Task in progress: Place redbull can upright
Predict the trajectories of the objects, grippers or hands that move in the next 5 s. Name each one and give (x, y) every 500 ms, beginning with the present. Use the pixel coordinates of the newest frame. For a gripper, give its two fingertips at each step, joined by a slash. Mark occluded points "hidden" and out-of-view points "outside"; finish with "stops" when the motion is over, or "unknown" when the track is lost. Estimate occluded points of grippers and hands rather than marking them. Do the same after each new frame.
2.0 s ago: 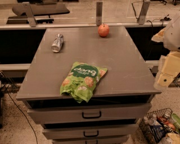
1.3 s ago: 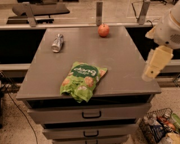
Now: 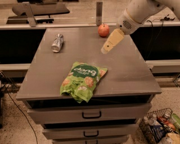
robot gripper with yellow fingers: (103, 52)/(117, 26) (92, 49)/(108, 26) (78, 43)/(98, 25) (69, 38)/(92, 25) (59, 37)/(86, 30) (51, 39)/(80, 35) (44, 41)/(75, 38) (43, 45)/(71, 40) (48, 47)/(66, 42) (51, 47)/(65, 42) (55, 45)/(65, 42)

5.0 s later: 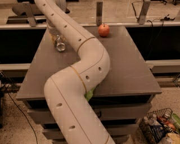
dented silver and blue Red Bull can: (60, 43) (67, 33) (75, 22) (83, 16) (90, 16) (89, 17) (85, 21) (81, 27) (78, 25) (76, 23) (79, 21)
robot gripper with yellow fingers: (55, 45)/(65, 42) (61, 33)/(72, 30) (67, 21)/(79, 19) (74, 13)/(86, 10) (80, 11)/(91, 8) (79, 13)/(90, 10) (78, 18)/(87, 14) (74, 22)/(83, 17) (70, 19)/(79, 15) (68, 17)/(77, 14) (71, 16)/(80, 12)

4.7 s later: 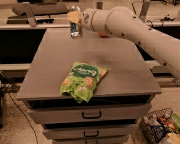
dented silver and blue Red Bull can: (76, 22) (80, 20) (84, 17) (85, 15) (86, 20) (97, 26) (105, 30) (113, 34) (117, 38) (120, 43) (122, 47)
robot gripper with yellow fingers: (68, 17)/(77, 13) (73, 15)/(82, 12) (76, 13)/(85, 10) (77, 11)/(86, 8) (78, 17)/(86, 12) (89, 24)/(97, 18) (98, 29)/(107, 22) (106, 32)/(115, 26) (111, 36)/(120, 30) (114, 41)/(123, 35) (115, 49)/(125, 38)

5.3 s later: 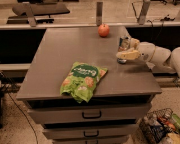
dented silver and blue Red Bull can: (124, 49) (123, 53) (118, 55) (129, 76) (125, 75) (123, 74) (131, 76) (134, 76) stops
robot gripper with yellow fingers: (117, 55)/(127, 38) (122, 59)/(129, 37) (126, 57)/(133, 35) (129, 54)/(135, 31) (129, 55)/(135, 30) (135, 58)/(135, 27) (143, 62)/(134, 22) (147, 65)/(132, 21) (149, 68)/(129, 25) (150, 67)/(126, 26) (155, 70)/(126, 33)

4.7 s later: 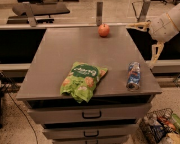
dented silver and blue Red Bull can: (134, 76) (132, 76) (132, 76) (133, 76) (133, 76) (132, 76) (130, 76) (127, 72) (123, 63) (117, 52) (116, 45)
robot gripper with yellow fingers: (150, 66)/(125, 27) (157, 72)/(126, 36) (161, 79)/(125, 46) (161, 85)/(122, 55) (158, 87)/(117, 60) (152, 87)/(116, 64) (142, 83)/(119, 69) (133, 78)/(120, 69) (128, 69)/(117, 57) (122, 59)/(114, 45) (118, 52)/(115, 37)

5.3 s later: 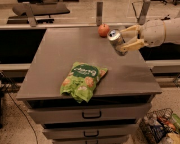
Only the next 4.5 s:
dented silver and blue Red Bull can: (118, 42) (120, 44) (123, 46) (125, 48) (126, 49) (128, 51) (129, 52) (130, 52) stops
robot gripper with yellow fingers: (118, 49)/(117, 35) (119, 50)/(120, 37) (121, 50)/(123, 39) (123, 52)/(126, 41) (124, 53)/(127, 43) (125, 54)/(129, 45) (126, 54)/(130, 47) (131, 59)/(135, 45) (141, 65)/(143, 38) (153, 57)/(158, 26)

